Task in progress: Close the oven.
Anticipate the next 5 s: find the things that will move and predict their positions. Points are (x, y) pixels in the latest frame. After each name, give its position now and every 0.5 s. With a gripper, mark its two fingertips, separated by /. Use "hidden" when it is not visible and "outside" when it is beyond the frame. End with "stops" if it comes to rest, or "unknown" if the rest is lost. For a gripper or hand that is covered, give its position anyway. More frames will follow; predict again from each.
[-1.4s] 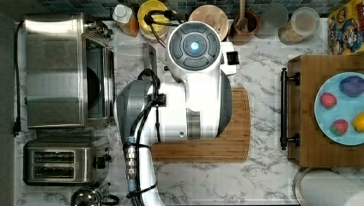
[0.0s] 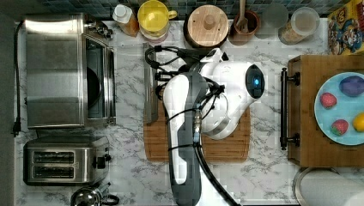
glass toaster oven door: (134, 83) (134, 83) (134, 83) (134, 83) (134, 83) (134, 83) (134, 83) (134, 83) (134, 83) (123, 82) (102, 80)
gripper: (166, 76)/(162, 76) (174, 83)/(169, 82) (173, 88)/(170, 87) (169, 81)/(165, 80) (159, 79)/(155, 78) (159, 80)/(155, 80) (159, 81)/(155, 81) (159, 81)/(155, 81) (158, 81)/(154, 80) (146, 78)/(142, 78) (110, 76)/(105, 77)

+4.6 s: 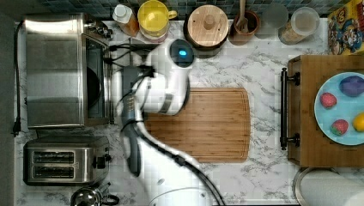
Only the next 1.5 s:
glass toaster oven door: (121, 81) (101, 80) (96, 80) (96, 80)
gripper: (141, 77)/(137, 77) (102, 78)/(96, 80) (87, 87)/(83, 88) (82, 82)/(77, 83)

